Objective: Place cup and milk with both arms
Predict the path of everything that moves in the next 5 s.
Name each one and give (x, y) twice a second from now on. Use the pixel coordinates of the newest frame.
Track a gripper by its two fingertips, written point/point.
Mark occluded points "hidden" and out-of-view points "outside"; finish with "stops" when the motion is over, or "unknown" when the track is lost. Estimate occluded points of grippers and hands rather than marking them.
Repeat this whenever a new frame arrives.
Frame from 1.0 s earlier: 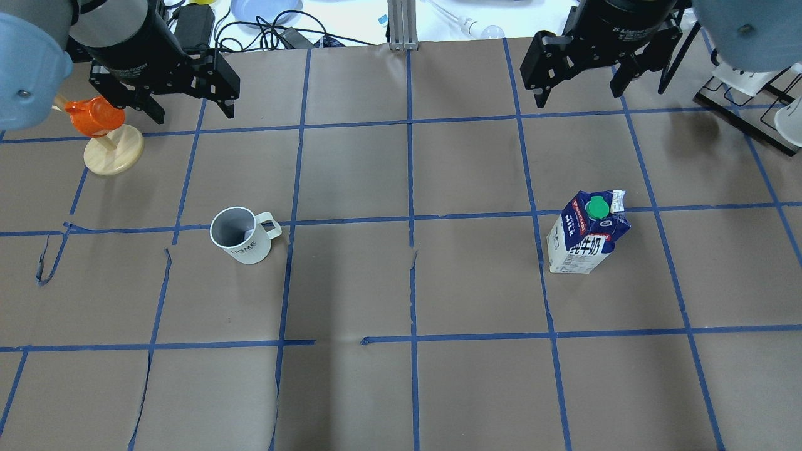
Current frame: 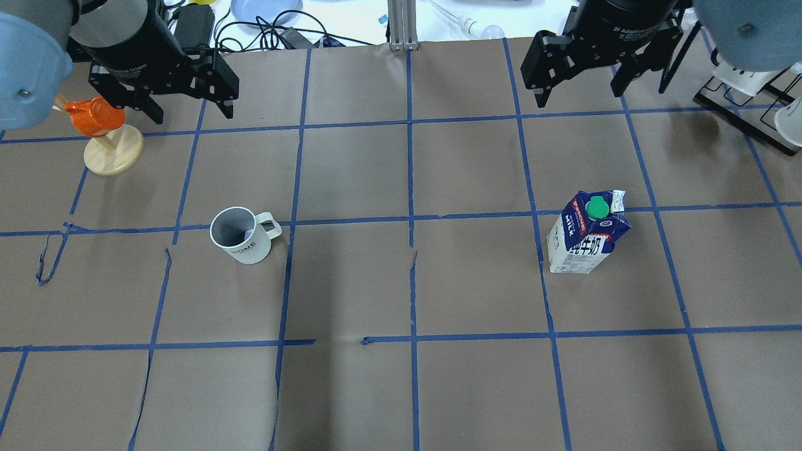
robot's left gripper: (164, 119)/(228, 113) (162, 118)/(226, 112) (158, 123)/(224, 118) (155, 124)/(220, 117) (155, 126)/(220, 120) (152, 146)/(216, 141) (140, 203)/(195, 198) (159, 236)/(206, 228) (181, 241)/(222, 231) (202, 240)/(231, 233) (224, 238)/(227, 237)
robot's right gripper: (542, 101)/(612, 91) (542, 101)/(612, 91) (541, 98)/(611, 89) (541, 100)/(609, 92) (539, 100)/(607, 93) (542, 99)/(610, 91) (549, 95)/(618, 89) (580, 127)/(644, 123) (576, 177)/(635, 173) (575, 198)/(632, 192) (570, 218)/(625, 212)

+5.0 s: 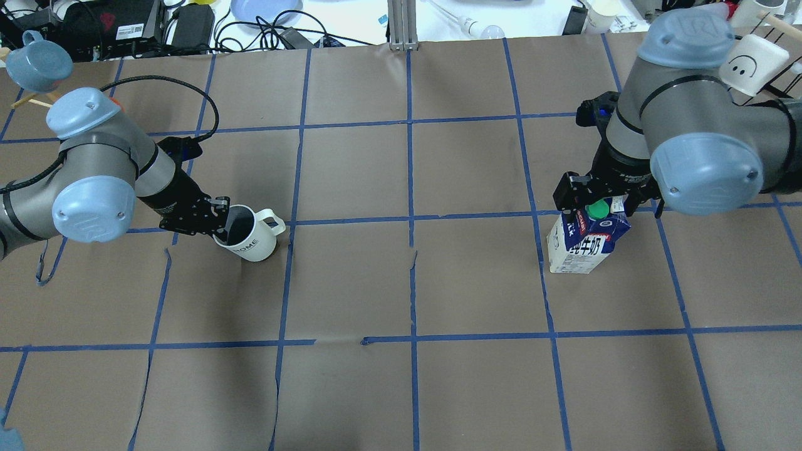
white mug: (249, 233) (287, 214) (346, 199) (385, 202) (397, 207) stops
blue and white milk carton: (586, 232) (586, 232) (587, 231) (588, 221) (577, 213) (540, 205) (481, 192) (464, 194) (455, 197) stops
robot's left gripper: (222, 238)/(226, 237) (258, 220)/(260, 219) (321, 202)/(323, 201) (363, 208)/(366, 207) (376, 213)/(379, 212) (347, 188)/(384, 176) (270, 146)/(319, 138) (186, 130)/(245, 131) (169, 128)/(229, 130) stops
robot's right gripper: (571, 216)/(626, 211) (569, 221)/(620, 216) (578, 216)/(611, 213) (582, 206)/(609, 204) (577, 191)/(604, 190) (541, 186)/(567, 188) (468, 170)/(494, 172) (450, 172)/(475, 174) (445, 179)/(476, 181) (441, 162)/(494, 165) (497, 123)/(560, 121)

